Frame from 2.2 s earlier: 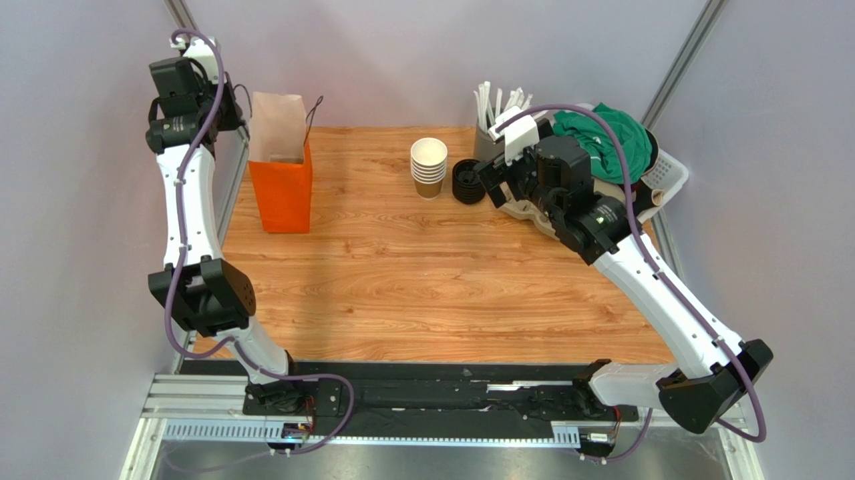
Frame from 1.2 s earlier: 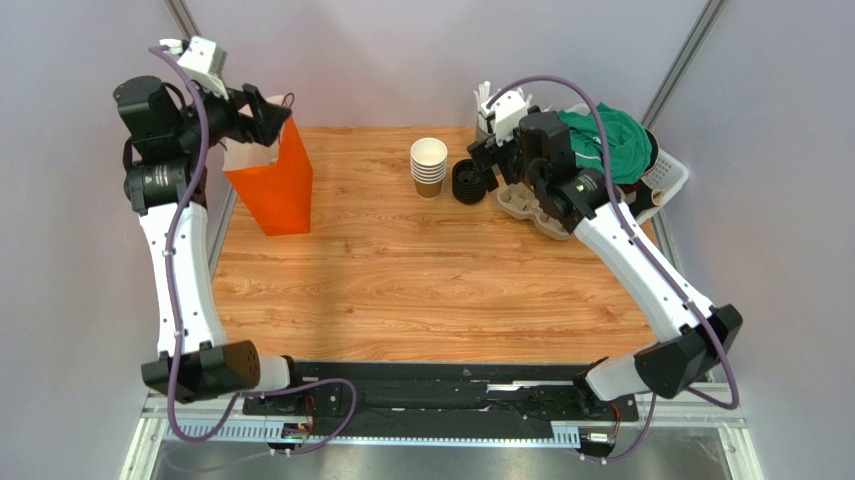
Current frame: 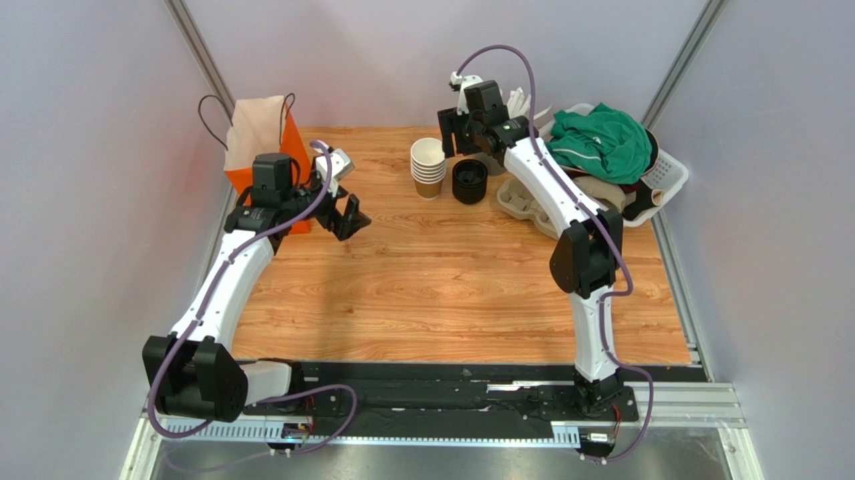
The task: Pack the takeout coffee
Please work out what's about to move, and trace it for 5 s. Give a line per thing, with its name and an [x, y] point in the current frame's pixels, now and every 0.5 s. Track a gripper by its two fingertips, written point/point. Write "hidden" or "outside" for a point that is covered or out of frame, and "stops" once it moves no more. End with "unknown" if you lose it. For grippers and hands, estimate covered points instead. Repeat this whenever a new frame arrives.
brown paper cup: [429, 157] [429, 157] [429, 157] [428, 157] [425, 159] [425, 158] [427, 147] [434, 134] [430, 189] [422, 250] [419, 267]
robot's right gripper: [446, 148]/[471, 142] [443, 150]/[459, 148] [442, 150]/[452, 149] [439, 153]/[447, 152] [440, 151]/[443, 151] [441, 151]/[442, 150] [442, 138]/[443, 138] [450, 124]/[451, 124] [445, 184]/[445, 184] [429, 228]/[429, 228] [431, 251]/[431, 251]

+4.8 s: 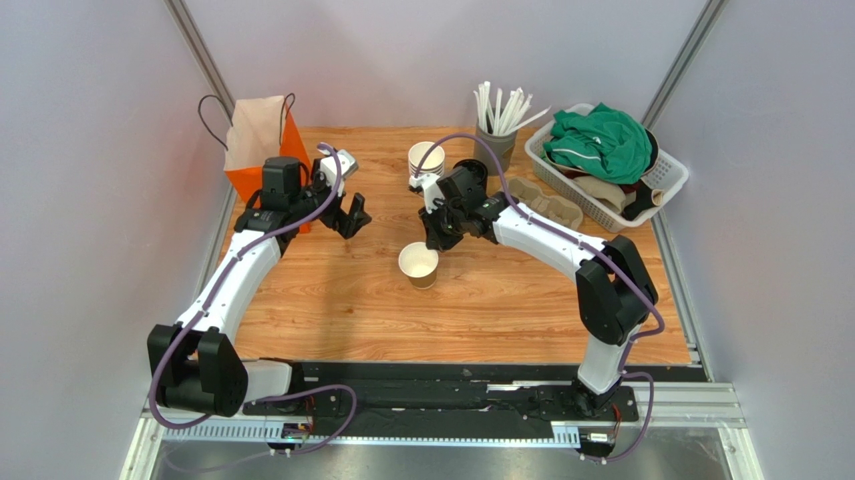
robot's right gripper: [429, 246]/[429, 245] [431, 251]/[432, 251] [435, 244]/[437, 243] [438, 242]/[446, 235] [455, 193]/[472, 180] [465, 182]/[484, 168] [456, 181]/[472, 168] [455, 184]/[468, 174] stops

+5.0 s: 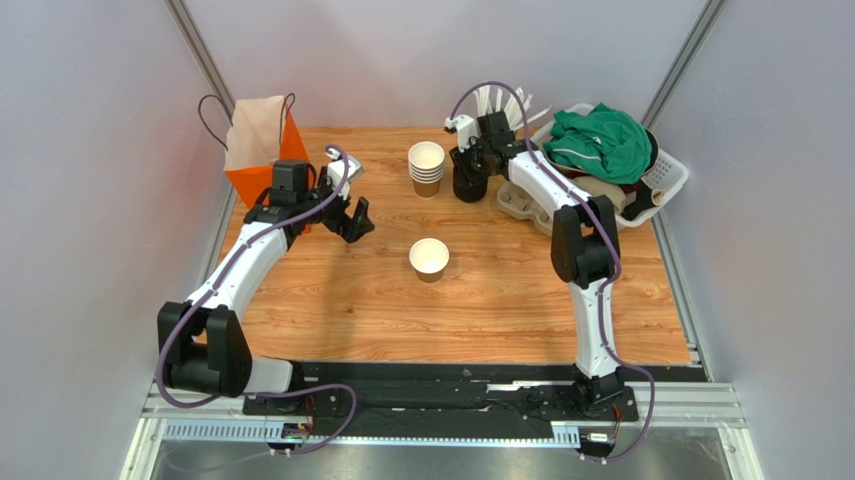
black cup lid: [469, 175] [472, 173] [472, 169] [471, 161] [469, 157] [461, 212] [467, 235] [466, 247] [465, 249] [462, 249] [450, 240]
robot's left gripper: [351, 205]/[374, 227] [351, 205]/[374, 227] [352, 206]/[375, 227] [352, 206]/[375, 227] [357, 203]/[376, 230] [370, 187]/[375, 232] [409, 224]/[399, 268] [461, 207]/[448, 249] [473, 229]/[462, 256] [469, 245]/[465, 255] [444, 234]/[441, 244]
robot's right gripper: [458, 182]/[463, 178] [459, 181]/[463, 179] [459, 177]/[462, 174] [460, 168]/[463, 166] [463, 171]/[464, 169] [467, 238]/[467, 235] [476, 253]/[475, 249] [475, 273]/[474, 269] [473, 273]/[471, 269] [475, 275]/[472, 264] [504, 240]/[515, 209]

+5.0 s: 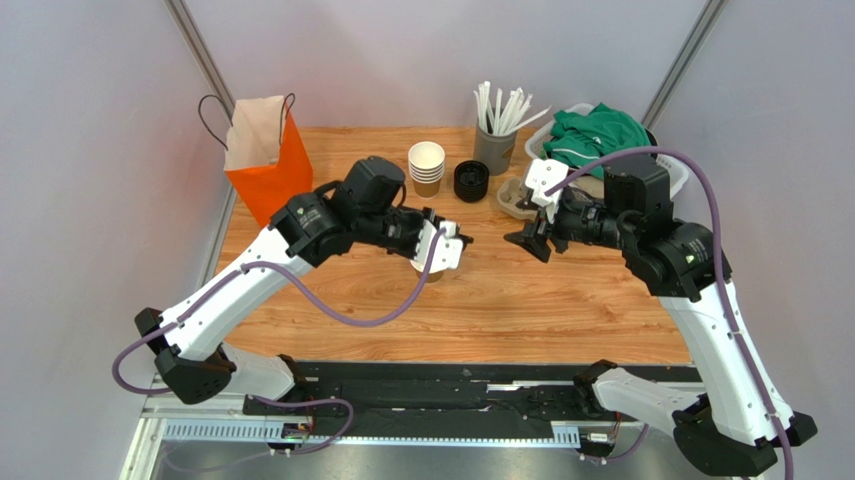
black cup lid: [449, 239] [446, 233] [458, 222] [460, 224] [466, 232] [464, 231] [462, 229] [459, 226] [458, 224] stops
robot's left gripper: [441, 231]/[439, 242] [433, 239]/[433, 248] [450, 233]/[451, 238] [451, 234]/[453, 239] [457, 242]/[459, 248] [456, 241]/[458, 247] [454, 240]/[456, 246] [452, 238]/[454, 243] [456, 235]/[457, 241] [456, 234]/[458, 239] [439, 210]/[446, 230]
robot's right gripper: [504, 236]/[516, 205] [492, 199]/[508, 177] [478, 215]/[490, 198] [473, 220]/[481, 208] [469, 223]/[475, 213] [471, 231]/[476, 222] [472, 230]/[476, 224] [469, 225]/[474, 219] [470, 222]/[478, 214] [472, 218]/[473, 217] [472, 213]/[473, 212]

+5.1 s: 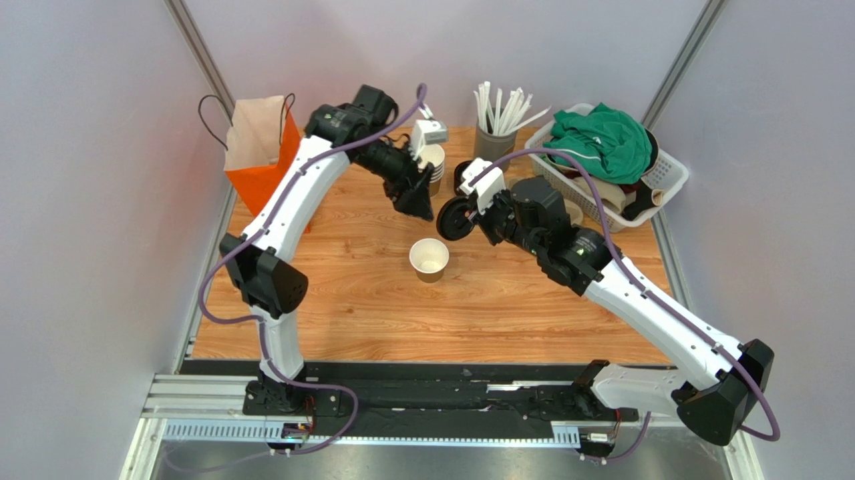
black cup lid: [456, 219] [445, 231] [434, 250] [433, 244] [432, 247] stops
robot's left gripper: [426, 199]/[434, 219] [351, 187]/[374, 212] [344, 188]/[370, 214] [348, 191]/[373, 217] [361, 191]/[385, 218] [365, 194]/[388, 221] [365, 194]/[389, 221] [366, 195]/[389, 221] [366, 195]/[390, 222] [382, 203]/[403, 229] [404, 204]/[422, 230]
robot's right gripper: [471, 212]/[472, 211] [449, 215]/[450, 214] [446, 247]/[447, 246] [446, 235]/[447, 235] [446, 242]/[447, 241] [444, 242]/[445, 242] [442, 242]/[443, 241] [440, 244]/[444, 241] [439, 241]/[444, 238] [437, 228]/[444, 224] [454, 235]/[461, 232]

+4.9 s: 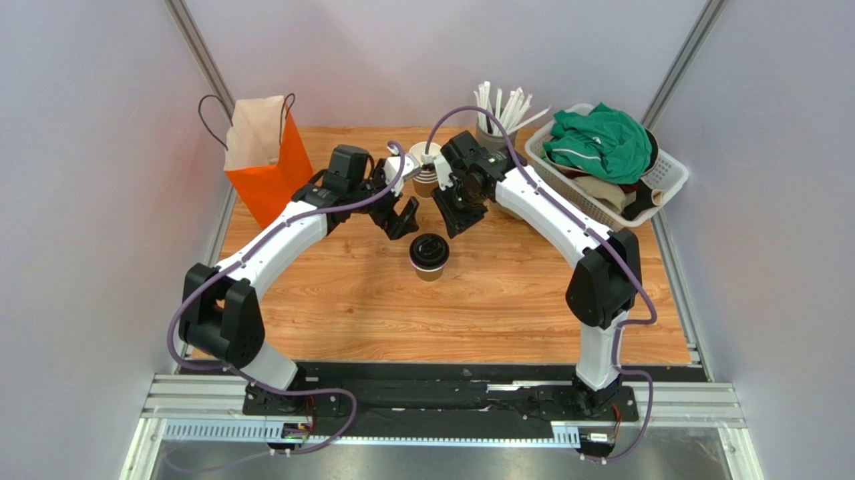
robot's left gripper: [400, 202]/[419, 228] [415, 217]/[431, 242] [416, 227]/[432, 250] [421, 229]/[435, 251] [425, 233]/[436, 251] [417, 225]/[430, 241] [419, 233]/[430, 248] [423, 241]/[429, 248] stops
robot's right gripper: [452, 235]/[458, 231] [483, 227]/[490, 225] [493, 226]/[500, 223] [491, 228]/[498, 226] [488, 229]/[495, 227] [476, 235]/[482, 233] [473, 234]/[480, 232] [470, 237]/[476, 235] [456, 240]/[462, 238] [445, 242]/[450, 242] [442, 244]/[446, 244]

